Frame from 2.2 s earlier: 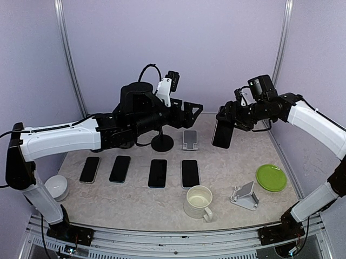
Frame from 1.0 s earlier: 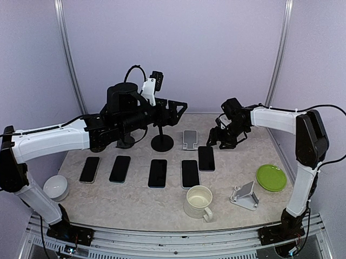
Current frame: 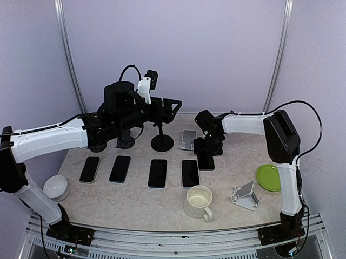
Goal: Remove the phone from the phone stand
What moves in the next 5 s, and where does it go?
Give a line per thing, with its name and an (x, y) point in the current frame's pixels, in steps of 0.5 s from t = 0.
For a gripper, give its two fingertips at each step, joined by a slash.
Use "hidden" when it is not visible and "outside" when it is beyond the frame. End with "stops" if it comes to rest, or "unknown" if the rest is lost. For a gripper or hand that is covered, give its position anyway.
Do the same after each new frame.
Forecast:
black phone: (205, 158) (210, 162) (215, 167) stops
white and grey phone stand: (245, 196) (245, 196) (245, 196) (245, 196) (245, 196) (245, 196) (245, 195) (245, 194) (240, 154) (228, 128) (222, 130)
robot's left gripper: (161, 101)/(180, 103) (161, 101)/(180, 104) (161, 101)/(180, 104) (162, 102)/(181, 105) (167, 104)/(187, 109) (173, 102)/(193, 108) (173, 101)/(193, 107) (172, 101)/(191, 106) (170, 99)/(189, 104) (166, 99)/(185, 104) (160, 97)/(180, 102)
robot's right gripper: (196, 155)/(212, 155) (202, 158)/(216, 158) (213, 168)/(226, 170) (213, 160)/(232, 163) (234, 163)/(252, 170) (249, 181)/(262, 188) (250, 184)/(253, 186) (248, 183)/(249, 183) (243, 142)/(243, 142) (230, 115)/(230, 115) (224, 123)/(225, 123)

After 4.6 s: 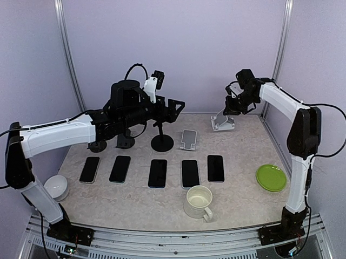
white and grey phone stand: (223, 121) (221, 133) (220, 135) (220, 135) (219, 136) (222, 137) (225, 139) (224, 140) (222, 140) (218, 139) (216, 139)
robot's left gripper: (164, 99)/(184, 104) (160, 97)/(179, 102) (158, 97)/(177, 102) (157, 98)/(176, 103) stops
robot's right gripper: (225, 114)/(225, 114) (224, 126)/(224, 126) (217, 126)/(231, 128) (212, 134)/(229, 138) (208, 136)/(225, 142) (213, 141)/(229, 146) (231, 151)/(246, 155) (221, 136)/(239, 139) (215, 136)/(230, 137) (212, 133)/(224, 135) (207, 133)/(225, 137)

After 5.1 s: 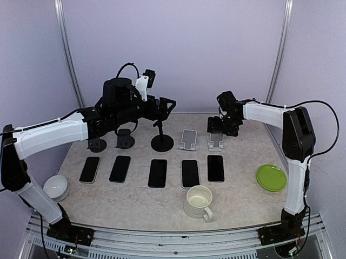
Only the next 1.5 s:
robot's left gripper: (155, 99)/(175, 103) (135, 91)/(155, 91) (93, 110)/(111, 103) (93, 138)/(110, 131)
robot's right gripper: (208, 131)/(226, 134) (220, 98)/(239, 102) (236, 120)/(252, 123) (239, 140)/(254, 143)

